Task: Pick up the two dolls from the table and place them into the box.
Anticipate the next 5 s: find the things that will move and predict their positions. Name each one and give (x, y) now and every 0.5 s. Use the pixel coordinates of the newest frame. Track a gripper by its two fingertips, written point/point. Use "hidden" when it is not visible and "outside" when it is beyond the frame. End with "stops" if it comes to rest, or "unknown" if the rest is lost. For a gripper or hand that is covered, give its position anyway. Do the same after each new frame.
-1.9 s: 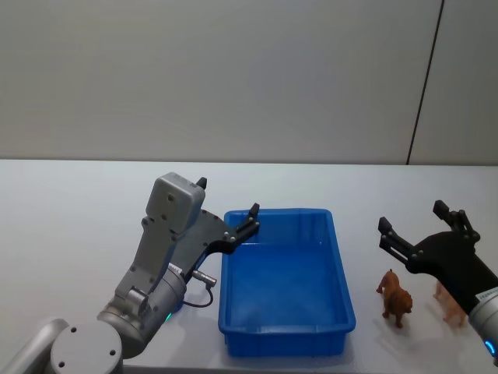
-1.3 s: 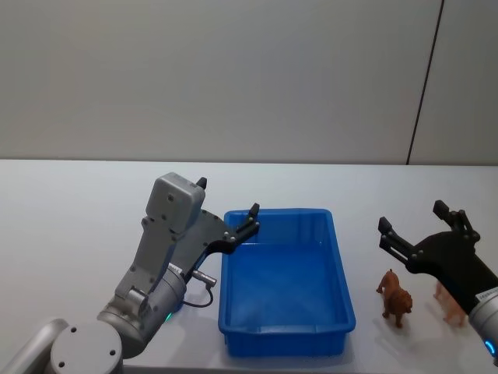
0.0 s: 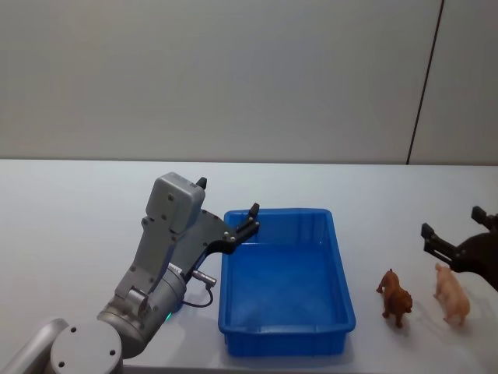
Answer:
pink toy pig: (451, 294) (451, 294) (451, 294) (451, 294) (452, 282) (452, 268) (453, 254) (408, 225) (360, 217) (299, 291) (262, 308)
robot's right gripper: (423, 232)/(470, 215) (437, 260)/(482, 240) (440, 291)/(482, 270) (433, 308)/(475, 287) (433, 314)/(462, 300) (441, 308)/(456, 302) (439, 273)/(455, 267) (410, 233)/(425, 226) (349, 233)/(363, 224) (309, 255)/(329, 239) (310, 254)/(348, 227)

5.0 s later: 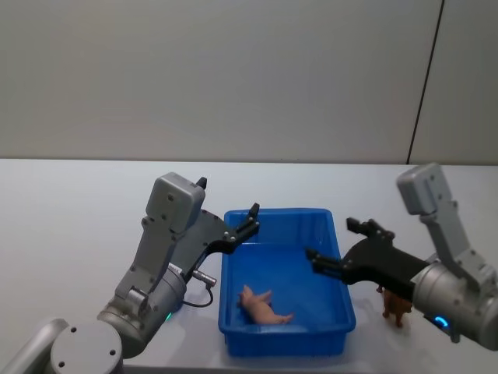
pink toy pig: (262, 308) (262, 308) (262, 308) (262, 308) (262, 308) (262, 308) (262, 308) (262, 308) (262, 308) (255, 310) (252, 311)
brown toy lion: (395, 297) (395, 297) (395, 297) (395, 297) (395, 290) (393, 278) (392, 266) (370, 212) (338, 217) (307, 283) (295, 310)
robot's right gripper: (310, 254)/(348, 227) (348, 254)/(388, 229) (376, 278)/(415, 252) (383, 304)/(420, 278) (380, 313)/(412, 291) (385, 308)/(402, 297) (383, 278)/(400, 268) (359, 229)/(378, 218) (330, 236)/(347, 224) (309, 260)/(342, 238) (325, 247)/(365, 222)

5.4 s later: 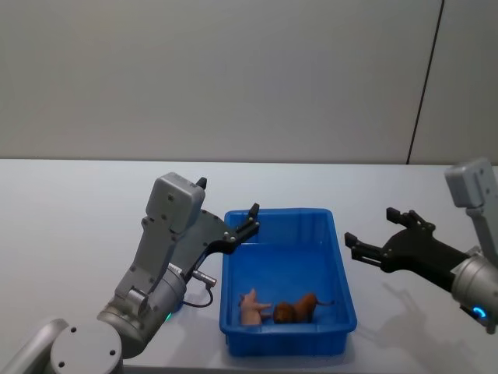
round blue toy: (169, 296) (169, 296) (169, 296) (169, 296) (169, 296) (169, 296) (169, 296) (170, 296) (172, 257) (224, 264) (274, 273)
robot's left gripper: (201, 181)/(251, 205) (195, 188)/(245, 212) (174, 218)/(224, 241) (158, 246)/(206, 268) (147, 263)/(191, 286) (151, 271)/(192, 294) (158, 279)/(189, 296) (163, 284)/(179, 294) (168, 244)/(181, 253) (215, 192)/(224, 200) (265, 162)/(288, 186)
robot's right gripper: (348, 241)/(386, 216) (360, 239)/(398, 214) (364, 238)/(401, 214) stops

